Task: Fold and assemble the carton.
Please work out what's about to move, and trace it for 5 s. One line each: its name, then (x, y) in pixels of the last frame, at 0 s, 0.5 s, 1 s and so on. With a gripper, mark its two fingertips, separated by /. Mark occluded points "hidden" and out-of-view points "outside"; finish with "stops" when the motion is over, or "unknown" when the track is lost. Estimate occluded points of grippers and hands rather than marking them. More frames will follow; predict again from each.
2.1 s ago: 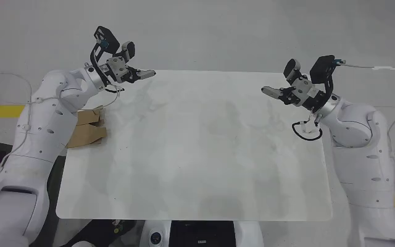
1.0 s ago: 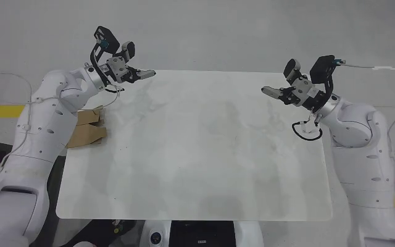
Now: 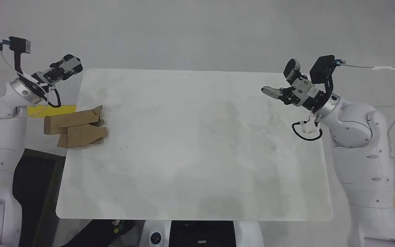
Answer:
brown cardboard carton: (80, 127) (80, 127) (80, 127) (80, 127) (80, 127) (82, 126) (92, 113) (104, 92) (136, 90) (175, 97) (191, 115)
robot's left gripper: (78, 61)/(78, 60) (40, 69)/(40, 60) (15, 86)/(23, 69) (10, 108)/(27, 89) (39, 123)/(53, 105) (50, 127)/(60, 112) (64, 108)/(64, 108) (69, 73)/(69, 73) (112, 55)/(112, 54) (158, 65)/(158, 65) (180, 87)/(180, 87)
robot's right gripper: (262, 91)/(284, 63) (262, 91)/(284, 63) (262, 91)/(284, 63) (262, 91)/(284, 63) (262, 91)/(284, 63) (262, 91)/(284, 63) (262, 91)/(284, 63) (262, 91)/(284, 63) (262, 91)/(284, 63) (262, 91)/(284, 63) (258, 98)/(276, 69)

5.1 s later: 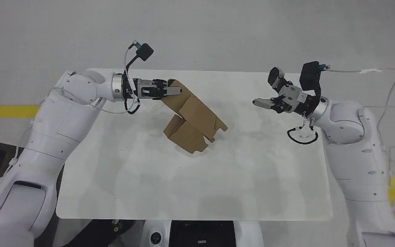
brown cardboard carton: (193, 119) (196, 132) (197, 135) (198, 138) (199, 138) (198, 133) (198, 125) (200, 118) (201, 111) (205, 96) (205, 89)
robot's left gripper: (182, 90)/(182, 91) (190, 104)/(190, 104) (192, 107)/(192, 108) (195, 111)/(195, 111) (195, 111)/(195, 111) (189, 94)/(188, 96) (179, 83)/(172, 96) (179, 83)/(171, 96) (165, 79)/(157, 85) (182, 94)/(175, 96) (192, 102)/(189, 105)
robot's right gripper: (254, 103)/(267, 72) (224, 117)/(224, 92) (212, 137)/(207, 111) (204, 141)/(199, 121) (197, 134)/(197, 131) (197, 126)/(197, 126) (201, 118)/(201, 117) (201, 118)/(201, 117) (204, 105)/(204, 105) (214, 87)/(214, 87) (212, 81)/(212, 82)

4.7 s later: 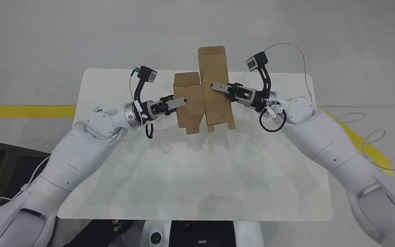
brown cardboard carton: (205, 93) (205, 87) (204, 87) (200, 90) (193, 116) (190, 134) (190, 137) (190, 136) (189, 135) (191, 128) (194, 106)
robot's left gripper: (189, 98)/(185, 101) (196, 106)/(195, 109) (197, 104)/(197, 103) (190, 102)/(190, 102) (174, 126)/(174, 126) (177, 142)/(177, 142) (179, 144)/(179, 144) (177, 141)/(177, 141) (176, 141)/(176, 141) (175, 135)/(174, 132) (175, 116)/(161, 104)
robot's right gripper: (211, 85)/(211, 85) (212, 80)/(211, 80) (212, 79)/(211, 79) (222, 82)/(215, 85) (224, 90)/(223, 95) (221, 106)/(218, 108) (216, 115)/(213, 118) (210, 120)/(209, 122) (207, 121)/(207, 121) (209, 115)/(209, 115) (213, 98)/(213, 98)

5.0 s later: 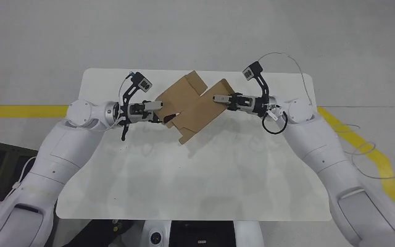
brown cardboard carton: (194, 106) (196, 103) (199, 100) (197, 101) (196, 102) (196, 103) (196, 104) (193, 112) (194, 122) (196, 127) (197, 127)
robot's left gripper: (175, 116)/(161, 104) (175, 108)/(160, 96) (170, 107)/(155, 98) (171, 100)/(156, 87) (174, 96)/(167, 86) (175, 99)/(174, 95) (177, 100)/(176, 100) (176, 102)/(176, 102) (181, 120)/(181, 120) (184, 124)/(184, 124) (185, 123)/(185, 123)
robot's right gripper: (213, 98)/(213, 98) (217, 94)/(217, 94) (219, 94)/(219, 94) (216, 95)/(216, 95) (216, 95)/(216, 95) (216, 96)/(216, 96) (216, 97)/(216, 97) (238, 92)/(237, 93) (219, 113)/(216, 108) (208, 118)/(208, 116) (202, 120)/(202, 119)

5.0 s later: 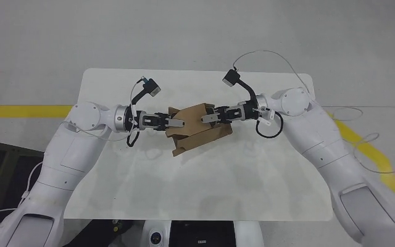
brown cardboard carton: (197, 127) (201, 128) (202, 127) (203, 126) (203, 124) (203, 121) (206, 119) (208, 117) (204, 124) (199, 135) (204, 125)
robot's left gripper: (185, 123)/(185, 123) (185, 124)/(185, 124) (186, 126)/(186, 126) (186, 124)/(186, 123) (182, 125)/(172, 120) (188, 125)/(174, 119) (191, 124)/(183, 119) (185, 117)/(172, 111) (182, 115)/(174, 107) (184, 115)/(176, 107) (180, 109)/(171, 101)
robot's right gripper: (202, 120)/(202, 119) (199, 123)/(199, 122) (194, 122)/(195, 122) (195, 121)/(195, 121) (198, 115)/(198, 115) (193, 117)/(193, 117) (189, 119)/(189, 119) (198, 111)/(198, 111) (195, 126)/(195, 126) (189, 134)/(189, 134) (195, 122)/(195, 122)

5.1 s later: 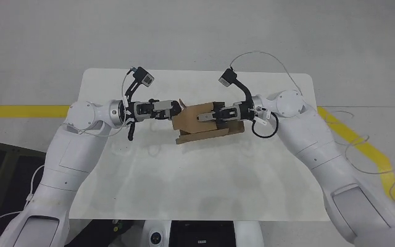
brown cardboard carton: (206, 122) (207, 107) (206, 103) (200, 103) (202, 101) (206, 99) (212, 108) (216, 111) (214, 109) (211, 108) (208, 110)
robot's left gripper: (181, 110)/(172, 104) (188, 120)/(181, 116) (192, 125)/(186, 121) (195, 128)/(189, 123) (194, 125)/(187, 121) (189, 122)/(182, 117) (170, 107)/(168, 101) (173, 107)/(182, 106) (180, 111)/(191, 112) (183, 113)/(193, 117) (182, 110)/(191, 112)
robot's right gripper: (197, 118)/(197, 118) (200, 104)/(200, 104) (200, 99)/(200, 99) (195, 100)/(195, 100) (189, 104)/(189, 104) (201, 96)/(201, 96) (214, 106)/(214, 106) (213, 108)/(213, 108) (207, 105)/(207, 105) (205, 104)/(205, 104) (202, 110)/(202, 110)

